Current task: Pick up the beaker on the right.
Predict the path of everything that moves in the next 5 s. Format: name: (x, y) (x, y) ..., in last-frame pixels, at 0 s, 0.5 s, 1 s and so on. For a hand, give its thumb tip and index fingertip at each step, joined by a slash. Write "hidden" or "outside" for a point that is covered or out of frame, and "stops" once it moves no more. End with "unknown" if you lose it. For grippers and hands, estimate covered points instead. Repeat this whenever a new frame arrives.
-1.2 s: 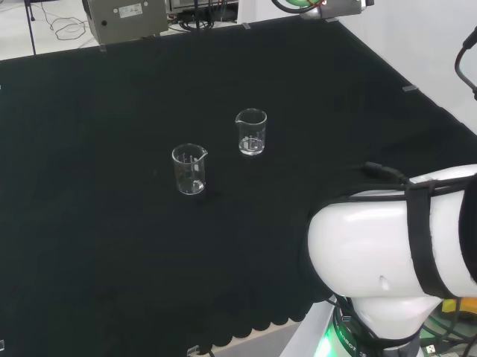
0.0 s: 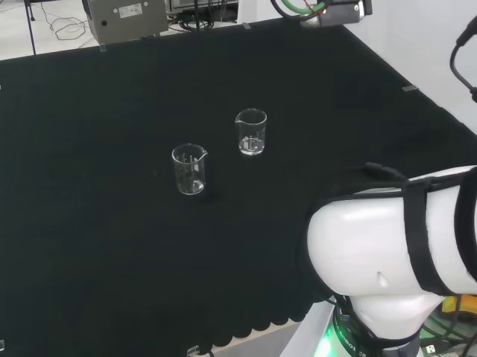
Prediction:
five-fingered robot hand: outside outside (238, 60)/(245, 29) (235, 68)/(243, 33) (235, 88)/(240, 53) (240, 97)/(241, 64) (247, 111)/(245, 76) (253, 120)/(248, 86) (255, 128)/(250, 93) (250, 133)/(246, 99) (247, 136)/(241, 101)

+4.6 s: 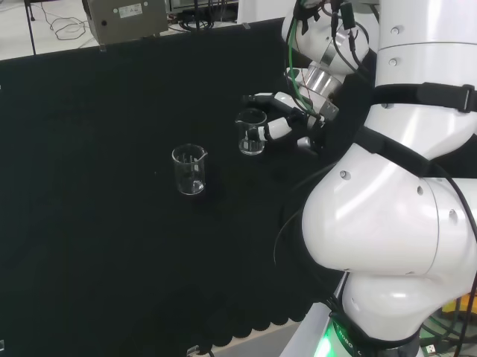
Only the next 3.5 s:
clear glass beaker: (251, 132) (251, 132) (251, 131) (250, 130) (251, 131) (253, 127) (255, 123) (256, 121)
five-fingered robot hand: (249, 134)/(244, 100) (247, 137)/(241, 102) (247, 137)/(241, 107) (245, 138)/(239, 112) (245, 139)/(241, 114) (245, 136)/(242, 110) (245, 132)/(243, 107) (245, 130)/(243, 105)

